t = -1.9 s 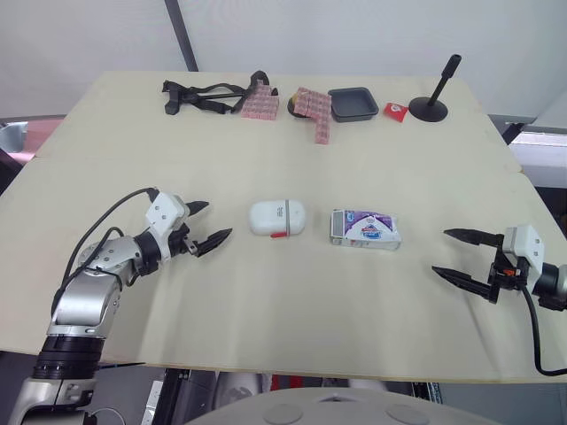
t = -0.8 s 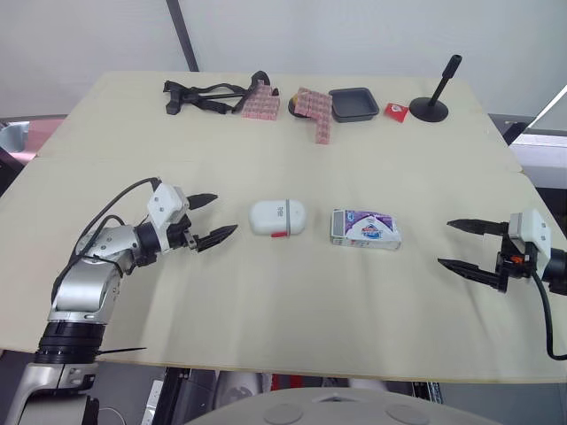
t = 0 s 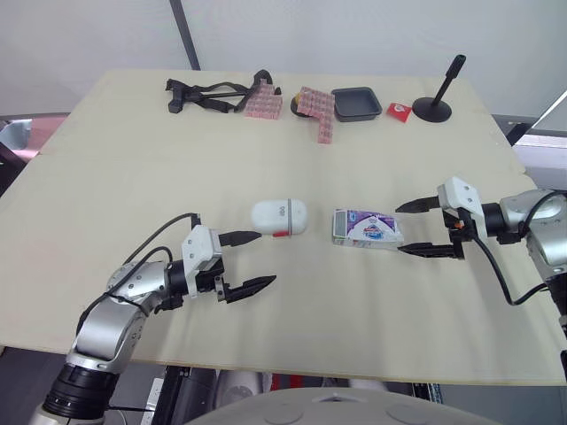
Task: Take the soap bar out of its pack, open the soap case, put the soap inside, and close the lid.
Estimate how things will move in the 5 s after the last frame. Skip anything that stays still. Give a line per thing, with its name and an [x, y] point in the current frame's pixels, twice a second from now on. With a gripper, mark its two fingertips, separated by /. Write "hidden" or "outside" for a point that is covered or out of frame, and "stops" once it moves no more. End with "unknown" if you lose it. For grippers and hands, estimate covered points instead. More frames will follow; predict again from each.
purple and white soap pack: [365, 229] [365, 229] [365, 229] [365, 228] [368, 224] [381, 224] [394, 223] [411, 220] [440, 206] [469, 192] [475, 196]
green soap bar: hidden hidden hidden hidden [352, 228] [359, 227] [366, 226] [371, 226] stops
left gripper: [262, 235]/[276, 276] [266, 236]/[282, 277] [271, 236]/[287, 278] stops
right gripper: [395, 210]/[397, 248] [391, 212]/[392, 250] [386, 213]/[387, 251] [383, 211]/[383, 245] [392, 215]/[386, 235] [405, 214]/[402, 234] [418, 214]/[417, 232] [433, 212]/[434, 229] [457, 206]/[454, 220] [481, 199]/[475, 210] [482, 202]/[472, 216]

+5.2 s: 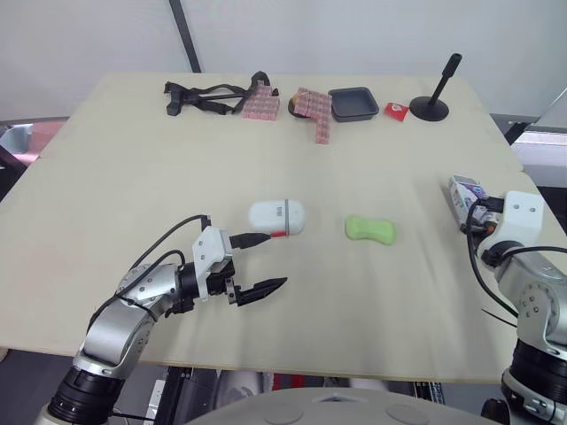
purple and white soap pack: [470, 202] [458, 205] [457, 204] [455, 203] [457, 204] [462, 206] [466, 208] [470, 210] [470, 210] [474, 212] [477, 213]
green soap bar: [370, 228] [370, 228] [370, 228] [370, 228] [372, 229] [374, 229] [377, 230] [381, 231] [381, 231] [383, 232] [386, 232]
white soap case body with red tab: [269, 218] [269, 218] [269, 218] [269, 218] [271, 217] [273, 217] [276, 216] [279, 216] [279, 216] [293, 218] [307, 219]
white soap case lid: [297, 217] [297, 217] [297, 217] [297, 217] [298, 217] [301, 216] [304, 216] [307, 215] [307, 215] [324, 216] [341, 217]
left gripper: [271, 236]/[288, 278] [271, 237]/[288, 279] [269, 231]/[285, 273] [267, 225]/[282, 266] [263, 211]/[273, 250] [257, 189]/[260, 227] [267, 194]/[270, 229] [277, 199]/[279, 231] [278, 200]/[280, 233] [291, 199]/[294, 237] [305, 198]/[308, 240]
right gripper: [478, 205]/[465, 222] [470, 206]/[455, 226] [442, 211]/[430, 240] [414, 216]/[405, 254] [405, 224]/[399, 267] [409, 236]/[406, 280] [412, 236]/[407, 280] [414, 237]/[408, 281] [414, 237]/[408, 280] [391, 226]/[382, 259] [368, 215]/[356, 238]

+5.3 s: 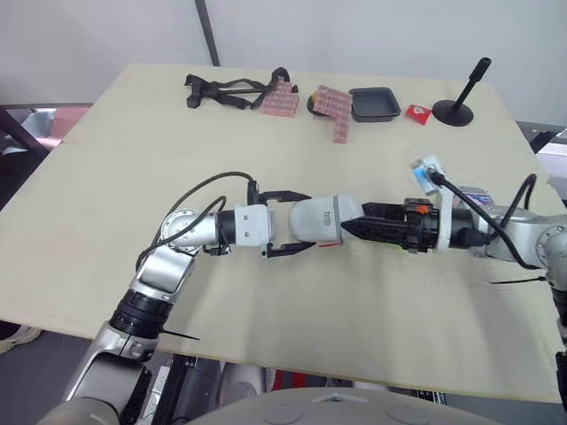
purple and white soap pack: [478, 214] [478, 214] [478, 214] [478, 214] [478, 214] [477, 214] [472, 210] [468, 209] stops
white soap case body with red tab: [315, 220] [316, 223] [316, 225] [317, 224] [318, 223] [319, 225] [319, 225] [318, 225] [314, 224] [301, 215] [291, 211]
white soap case lid: [351, 217] [352, 222] [352, 224] [354, 222] [364, 219] [402, 220] [447, 230] [439, 232] [434, 234] stops
grey ribbed soap tray: hidden hidden hidden hidden hidden [328, 225] [327, 224] [326, 225] [322, 223] [308, 214] [298, 210]
left gripper: [313, 197]/[316, 243] [313, 201]/[317, 246] [314, 202]/[316, 248] [314, 201]/[317, 247] [314, 200]/[318, 247] [313, 202]/[318, 248] [313, 203]/[317, 249] [312, 203]/[316, 249] [308, 202]/[313, 248] [294, 196]/[300, 237] [286, 193]/[289, 231]
right gripper: [354, 208]/[340, 225] [352, 219]/[341, 228] [353, 223]/[343, 228] [356, 222]/[347, 226] [366, 220]/[358, 223] [404, 219]/[396, 225] [455, 222]/[444, 244] [447, 223]/[439, 248] [435, 226]/[428, 255] [411, 236]/[400, 274] [393, 252]/[380, 295]

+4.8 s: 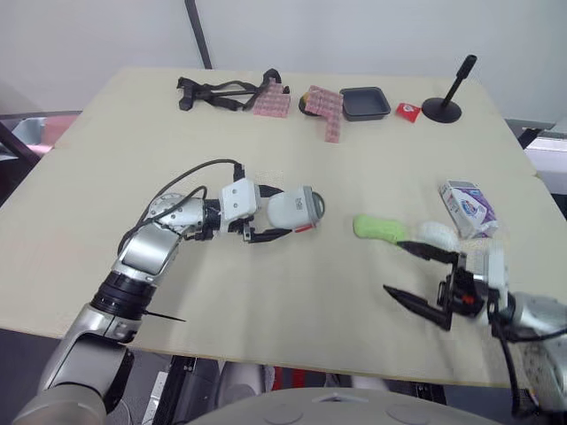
white soap case body with red tab: [292, 209] [289, 213] [285, 220] [283, 226] [284, 225] [277, 226] [266, 228] [263, 230] [262, 230] [260, 231] [257, 232]
grey ribbed soap tray: [299, 208] [296, 214] [293, 221] [293, 228] [304, 231] [312, 235] stops
left gripper: [286, 192]/[292, 230] [286, 194]/[285, 232] [284, 200]/[279, 236] [282, 207]/[275, 241] [283, 208]/[276, 241] [276, 210]/[269, 242] [265, 211]/[257, 244] [259, 214]/[255, 250] [247, 221]/[252, 260] [236, 228]/[248, 270] [243, 261]/[253, 310]
right gripper: [396, 243]/[383, 285] [389, 265]/[375, 311] [388, 269]/[374, 314] [390, 261]/[376, 305] [389, 263]/[376, 307] [388, 266]/[376, 311] [391, 268]/[379, 315] [395, 261]/[385, 307] [398, 245]/[390, 290] [401, 228]/[394, 272] [378, 197]/[378, 236]

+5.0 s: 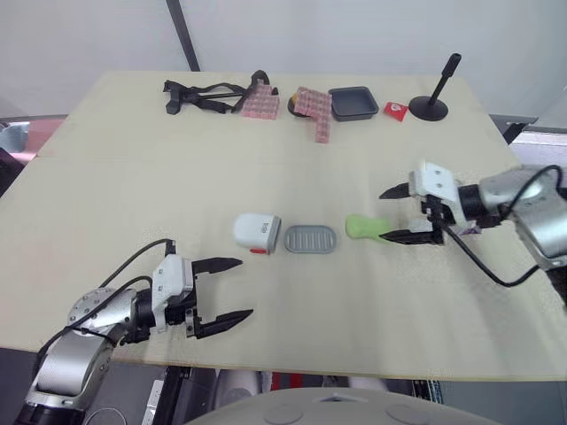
green soap bar: [372, 228] [372, 228] [372, 228] [342, 230] [312, 232] [309, 233] [311, 235] [311, 236] stops
left gripper: [243, 261]/[253, 310] [252, 254]/[267, 303] [253, 260]/[268, 311] [248, 252]/[263, 299] [243, 244]/[259, 288] [240, 237]/[257, 279] [238, 235]/[257, 276] [237, 221]/[250, 263] [241, 206]/[244, 248] [252, 202]/[245, 241] [261, 205]/[250, 243]
right gripper: [378, 197]/[378, 236] [365, 208]/[363, 242] [365, 214]/[362, 244] [335, 217]/[333, 244] [305, 219]/[304, 244] [302, 220]/[300, 244] [303, 220]/[300, 247] [310, 216]/[307, 250] [327, 222]/[322, 262] [359, 237]/[345, 276] [372, 243]/[355, 281]

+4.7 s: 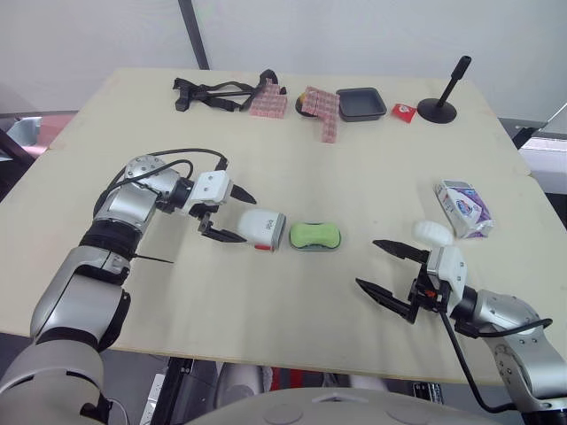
white soap case body with red tab: [261, 229] [261, 229] [261, 233] [261, 237] [261, 239] [261, 239] [261, 242] [262, 251] [262, 258] stops
left gripper: [257, 203]/[247, 240] [263, 207]/[252, 244] [265, 212]/[254, 250] [266, 217]/[255, 255] [266, 219]/[255, 258] [265, 220]/[254, 257] [264, 223]/[255, 260] [262, 231]/[257, 270] [261, 237]/[258, 278] stops
right gripper: [372, 242]/[355, 278] [371, 244]/[355, 283] [374, 250]/[359, 289] [376, 255]/[362, 294] [378, 259]/[365, 297] [380, 260]/[366, 299] [368, 251]/[357, 291] [337, 231]/[334, 270] [312, 216]/[314, 253] [310, 219]/[312, 250] [309, 220]/[310, 248]

